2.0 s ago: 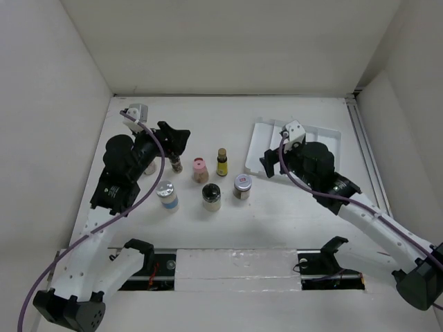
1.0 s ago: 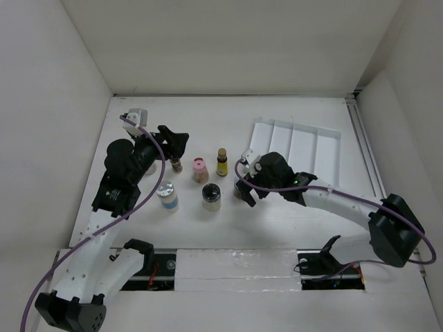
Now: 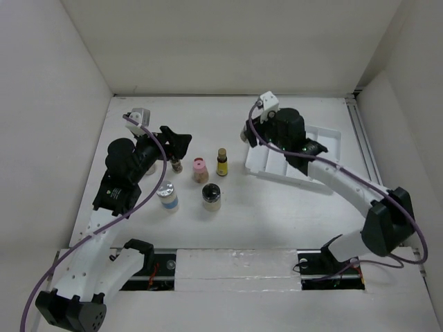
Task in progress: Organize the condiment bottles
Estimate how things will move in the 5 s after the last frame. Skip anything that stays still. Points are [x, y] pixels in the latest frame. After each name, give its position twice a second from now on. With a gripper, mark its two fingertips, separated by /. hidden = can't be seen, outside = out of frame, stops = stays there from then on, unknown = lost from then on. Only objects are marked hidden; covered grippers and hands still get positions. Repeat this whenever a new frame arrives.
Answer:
white-lidded dark sauce jar: [251, 132] [264, 129] stops
blue-label shaker with silver lid: [167, 196] [167, 196] [167, 196] [167, 196] [167, 196] [183, 177] [249, 101] [288, 111] [287, 126] stops
robot's left gripper: [171, 133]/[189, 134] [170, 133]/[188, 134] [164, 133]/[183, 132] [126, 140]/[147, 127] [116, 145]/[136, 129] [122, 143]/[142, 128] [123, 142]/[144, 128] [126, 141]/[147, 128] [129, 141]/[150, 128] [130, 141]/[151, 128] [112, 142]/[121, 134]
robot's right gripper: [245, 130]/[260, 122] [259, 125]/[273, 121] [252, 110]/[272, 103] [185, 158]/[192, 138] [166, 195]/[168, 170] [161, 197]/[162, 182] [215, 115]/[226, 101] [283, 102]/[298, 98] [282, 115]/[295, 112] [275, 103]/[294, 97] [163, 132]/[170, 118]

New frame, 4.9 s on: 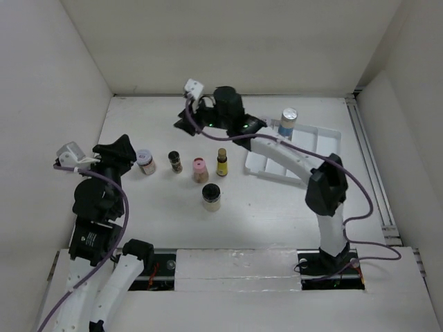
white-lidded dark sauce jar: [146, 162] [146, 162] [146, 162] [146, 162] [146, 162] [146, 162] [170, 155] [222, 147] [263, 142] [260, 146] [258, 149]
robot's left gripper: [116, 141]/[125, 134] [102, 147]/[119, 133] [101, 148]/[118, 135] [102, 148]/[119, 135] [102, 148]/[119, 135] [103, 148]/[120, 135] [102, 148]/[119, 135] [114, 145]/[132, 133] [120, 142]/[138, 131] stops
robot's right gripper: [175, 123]/[180, 114] [144, 157]/[154, 137] [135, 168]/[146, 148] [136, 160]/[150, 141] [138, 166]/[151, 149] [139, 165]/[148, 152] [143, 133]/[153, 117] [259, 109]/[275, 103] [257, 136]/[271, 131] [250, 145]/[264, 139] [244, 132]/[262, 122]

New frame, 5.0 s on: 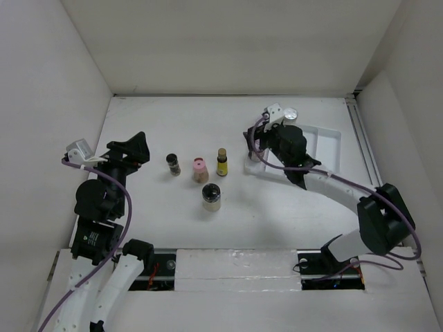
yellow-label bottle: [222, 162] [222, 162] [237, 153] [297, 121] [310, 130] [306, 129] stops
black-lidded jar of pale powder: [211, 197] [211, 197] [211, 197] [211, 197] [211, 197] [211, 197] [211, 197] [211, 197] [211, 194] [264, 134] [276, 146]
robot's right gripper: [244, 132]/[262, 122] [212, 163]/[225, 148] [217, 152]/[222, 147] [294, 109]/[302, 108] [308, 117]/[316, 117] [302, 113]/[321, 113] [235, 136]/[247, 125] [214, 201]/[221, 179] [205, 196]/[209, 181] [260, 131]/[275, 122] [272, 132]/[288, 128]

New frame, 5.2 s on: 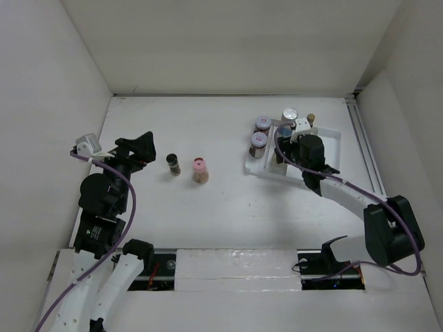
pink-capped spice bottle: [200, 170] [200, 170] [200, 170] [204, 166] [227, 145] [267, 143] [293, 159] [300, 163] stops
small black-capped pepper bottle: [173, 165] [173, 165] [173, 165] [173, 165] [173, 165] [173, 165] [173, 165] [173, 165] [173, 165] [179, 159] [247, 129]
robot's left gripper: [130, 140]/[150, 131] [130, 140]/[150, 131] [130, 140]/[150, 131] [130, 140]/[150, 131] [130, 140]/[150, 131] [133, 139]/[153, 131] [134, 138]/[154, 130] [134, 138]/[154, 130] [138, 136]/[152, 131] [136, 136]/[153, 130] [141, 136]/[161, 130]
robot's right gripper: [276, 147]/[292, 144] [272, 152]/[293, 148] [215, 164]/[231, 147] [191, 172]/[199, 159] [221, 141]/[230, 132] [305, 133]/[318, 134] [298, 152]/[312, 153] [287, 129]/[293, 129] [184, 172]/[194, 154] [166, 165]/[171, 157] [270, 91]/[281, 85]

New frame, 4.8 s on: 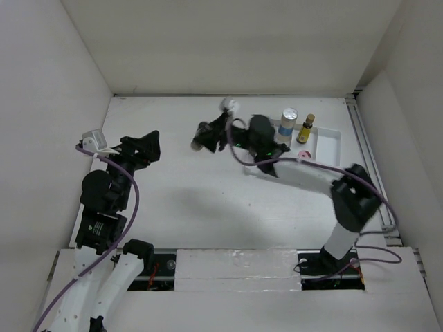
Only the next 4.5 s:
small black-capped pepper bottle: [200, 137] [328, 116] [332, 134] stops
robot's left gripper: [138, 136]/[156, 130] [147, 136]/[169, 130] [151, 136]/[173, 131] [151, 136]/[173, 131] [152, 136]/[174, 131] [150, 136]/[172, 131] [150, 136]/[172, 131] [146, 136]/[169, 131] [144, 136]/[166, 130] unknown
robot's right gripper: [195, 137]/[200, 128] [328, 105]/[340, 107] [331, 126]/[341, 129] [331, 123]/[340, 126] [329, 126]/[339, 130] [327, 125]/[342, 131] [318, 88]/[343, 89] [210, 158]/[220, 134] [197, 209]/[206, 189] unknown

